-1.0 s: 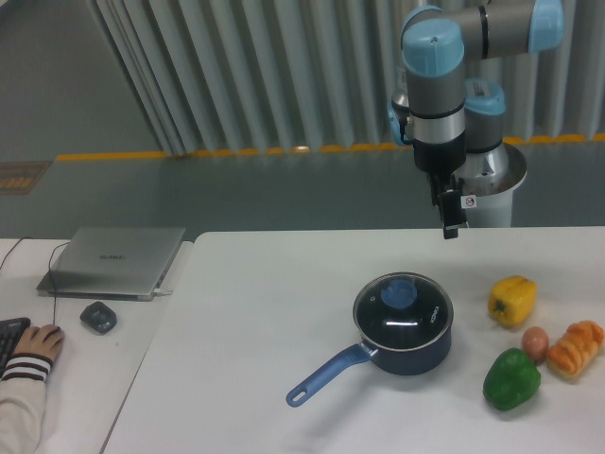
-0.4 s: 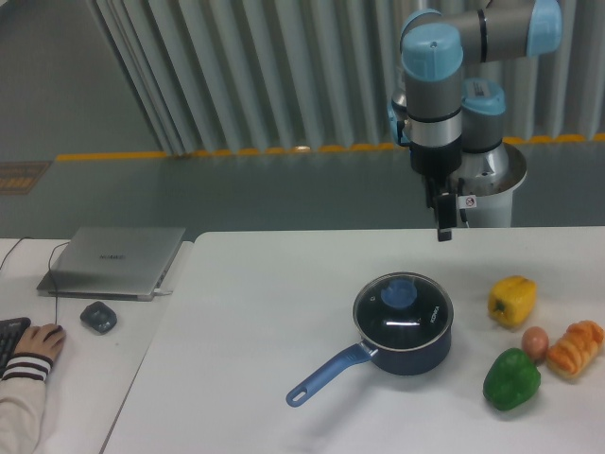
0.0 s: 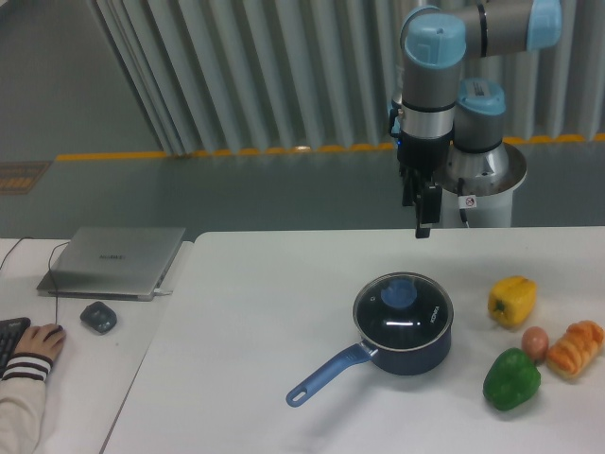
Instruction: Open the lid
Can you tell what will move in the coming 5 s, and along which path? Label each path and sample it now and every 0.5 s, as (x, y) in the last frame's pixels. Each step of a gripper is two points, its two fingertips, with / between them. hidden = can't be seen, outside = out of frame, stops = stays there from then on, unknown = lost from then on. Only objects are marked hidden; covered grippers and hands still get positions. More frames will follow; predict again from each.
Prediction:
robot gripper: (422, 237)/(426, 224) (413, 254)/(409, 239) (407, 270)/(392, 252) (416, 279)/(377, 256) (422, 291)/(373, 275) (423, 300)/(374, 283) (422, 303)/(376, 286) (421, 305)/(378, 288) (417, 303)/(381, 287) (411, 298)/(382, 285) (408, 293)/(382, 281)

